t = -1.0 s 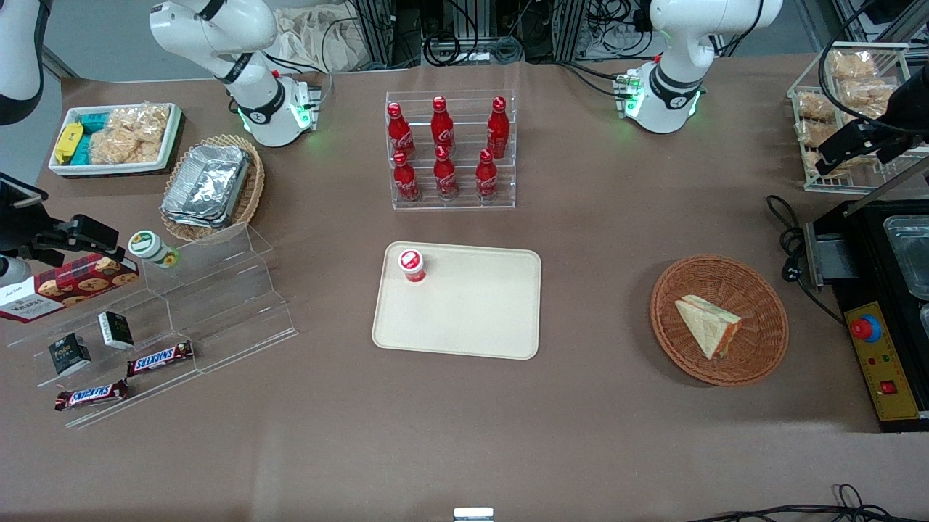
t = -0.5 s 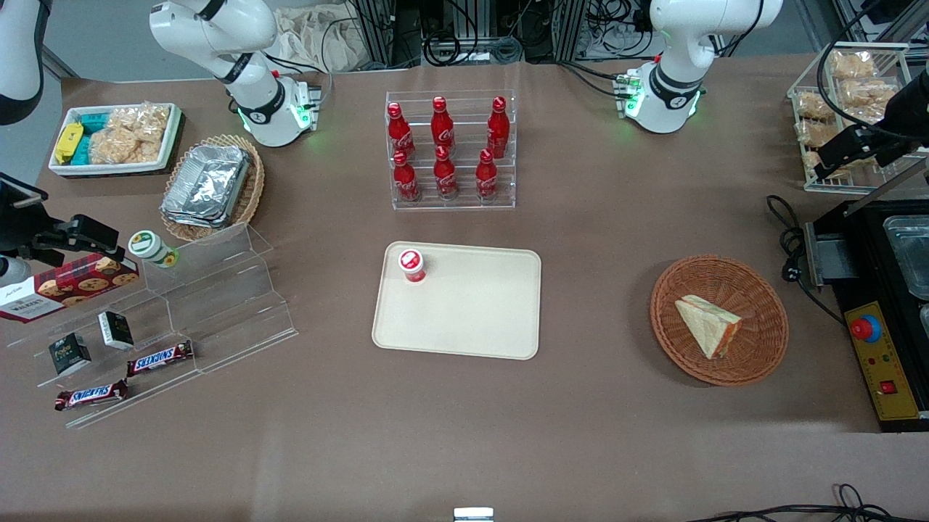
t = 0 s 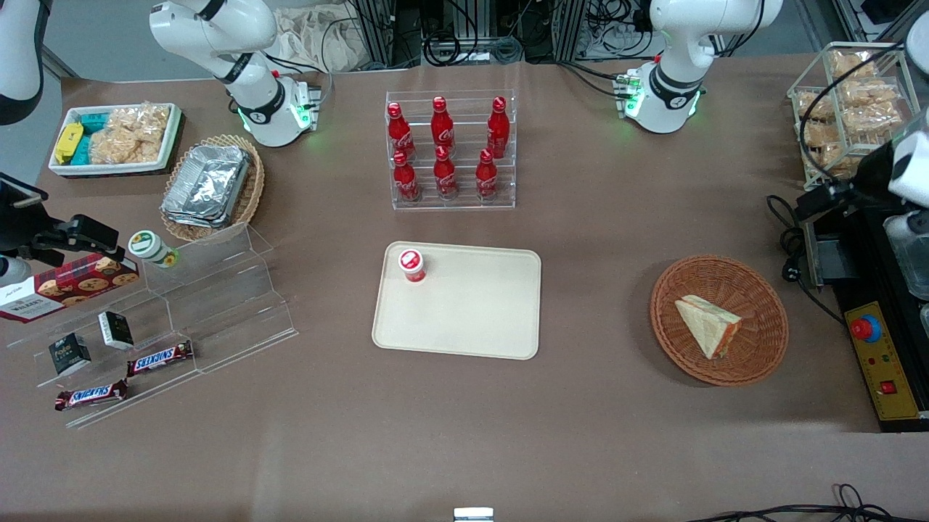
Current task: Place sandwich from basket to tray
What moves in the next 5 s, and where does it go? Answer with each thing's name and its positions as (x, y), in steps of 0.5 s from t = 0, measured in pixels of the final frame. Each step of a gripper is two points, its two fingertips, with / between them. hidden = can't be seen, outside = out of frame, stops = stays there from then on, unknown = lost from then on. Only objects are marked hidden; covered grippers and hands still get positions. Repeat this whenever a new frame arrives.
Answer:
triangular sandwich: (707, 323) (707, 323) (707, 323) (707, 323) (714, 323) (736, 321) (761, 253) (673, 211) hidden hidden hidden
gripper: (803, 223)/(854, 211) (768, 284)/(814, 272) (738, 326)/(775, 313) (718, 340)/(752, 326) (718, 340)/(737, 332) (747, 340)/(754, 338) (822, 261)/(831, 259) (680, 212)/(690, 209) (547, 269)/(555, 266) (510, 300)/(516, 298) (501, 307)/(519, 301)

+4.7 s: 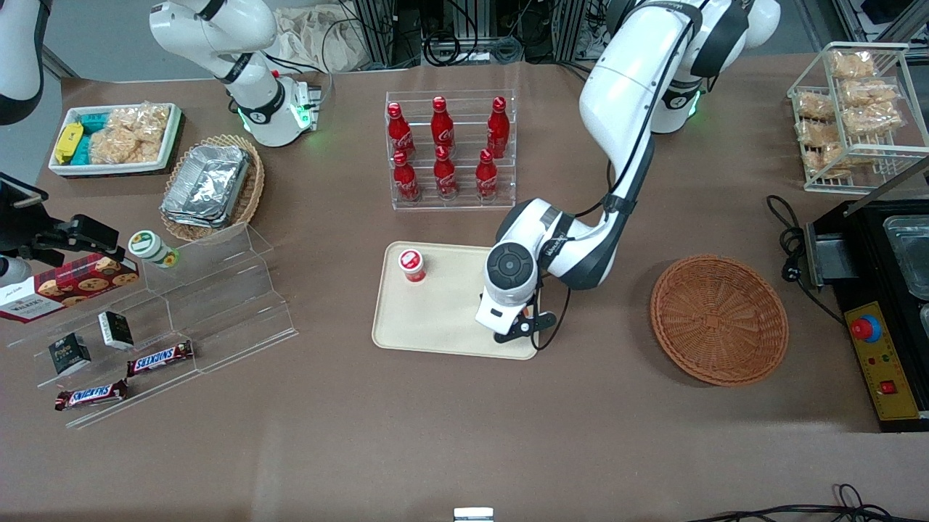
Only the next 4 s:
gripper: (509, 303)/(516, 300) (494, 314)/(522, 302) (550, 296)/(592, 266) (709, 291)/(753, 259) (792, 280)/(844, 260) (800, 250)/(852, 240) (791, 237)/(843, 228) stops

